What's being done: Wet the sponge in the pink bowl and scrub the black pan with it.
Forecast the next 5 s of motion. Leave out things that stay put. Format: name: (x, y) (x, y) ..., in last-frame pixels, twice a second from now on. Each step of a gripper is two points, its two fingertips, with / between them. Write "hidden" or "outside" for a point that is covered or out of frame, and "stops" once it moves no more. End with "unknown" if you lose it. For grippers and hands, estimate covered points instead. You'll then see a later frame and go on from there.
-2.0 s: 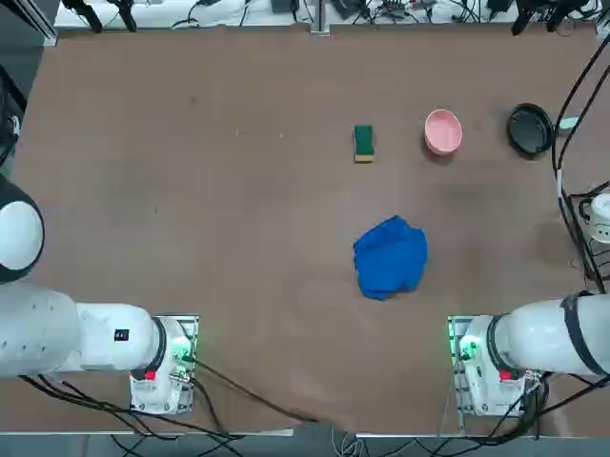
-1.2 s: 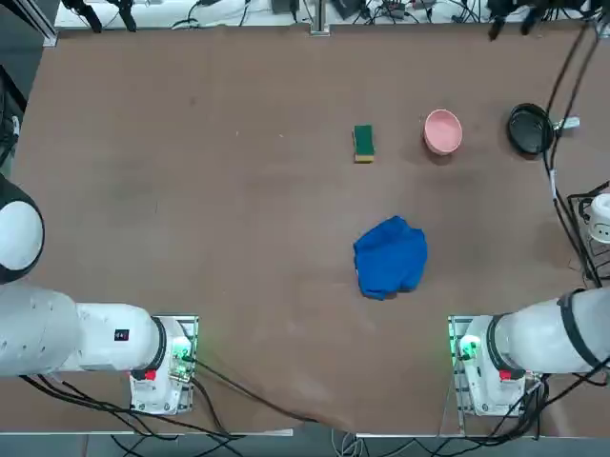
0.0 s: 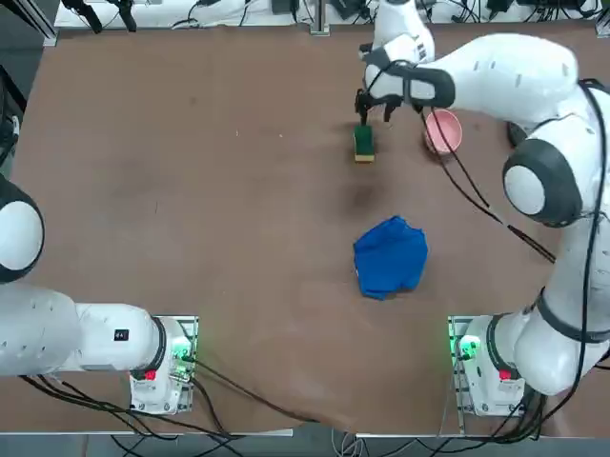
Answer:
green and yellow sponge: (363, 144) (363, 144) (363, 144) (363, 144) (364, 144) (368, 134) (409, 112) (436, 117) (446, 131) stops
right gripper: (363, 126)/(386, 121) (354, 142)/(376, 139) (355, 146)/(375, 143) (356, 146)/(372, 144) (357, 146)/(371, 144) (362, 136)/(375, 134) (402, 113)/(415, 112) (429, 118)/(442, 118) (439, 130)/(451, 132) stops

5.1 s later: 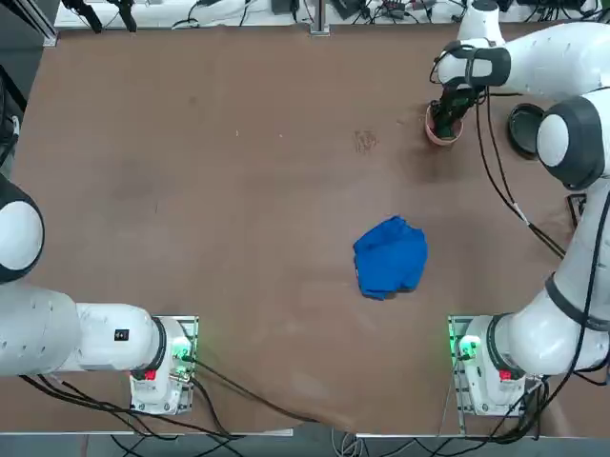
green and yellow sponge: (442, 127) (443, 129) (443, 130) (444, 130) (445, 130) (447, 128) (464, 117) (481, 106) (498, 111) (516, 121) (531, 130)
right gripper: (436, 127)/(448, 129) (436, 129)/(448, 130) (436, 130)/(449, 132) (438, 130)/(450, 132) (438, 129)/(450, 131) (441, 127)/(453, 130) (457, 116)/(470, 119) (474, 104)/(487, 108) (492, 108)/(504, 113) (511, 118)/(521, 124) (526, 125)/(536, 133)

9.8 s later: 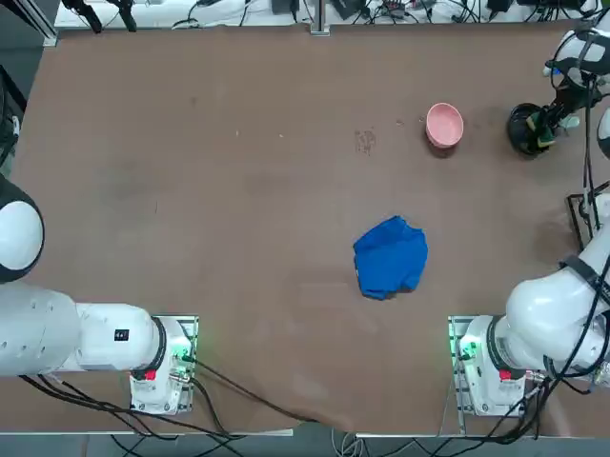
green and yellow sponge: (540, 129) (528, 125) (520, 126) (531, 135) (543, 127) (547, 91) (514, 72) (464, 74) (420, 95) (391, 116) (372, 134)
right gripper: (536, 125)/(545, 132) (522, 120)/(532, 127) (515, 121)/(526, 128) (526, 130)/(536, 138) (539, 122)/(548, 129) (541, 88)/(551, 95) (509, 68)/(519, 75) (458, 71)/(469, 76) (414, 94)/(426, 96) (385, 116)/(397, 116) (366, 135)/(378, 135)

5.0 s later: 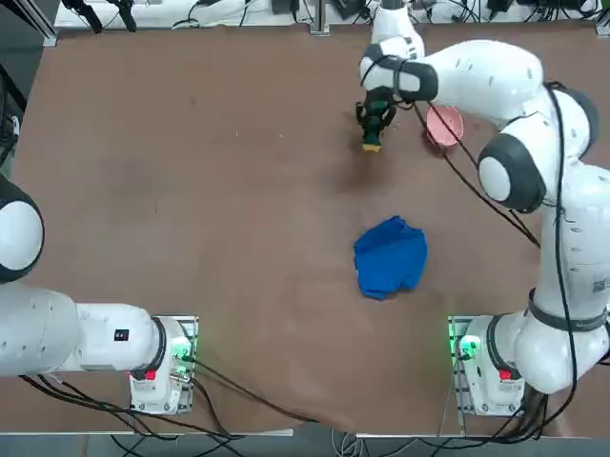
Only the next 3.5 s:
right gripper: (366, 135)/(378, 135) (363, 143)/(376, 143) (363, 142)/(379, 142) (372, 126)/(392, 123) (391, 94)/(415, 88) (425, 56)/(453, 48) (488, 26)/(520, 19) (516, 15)/(550, 11)

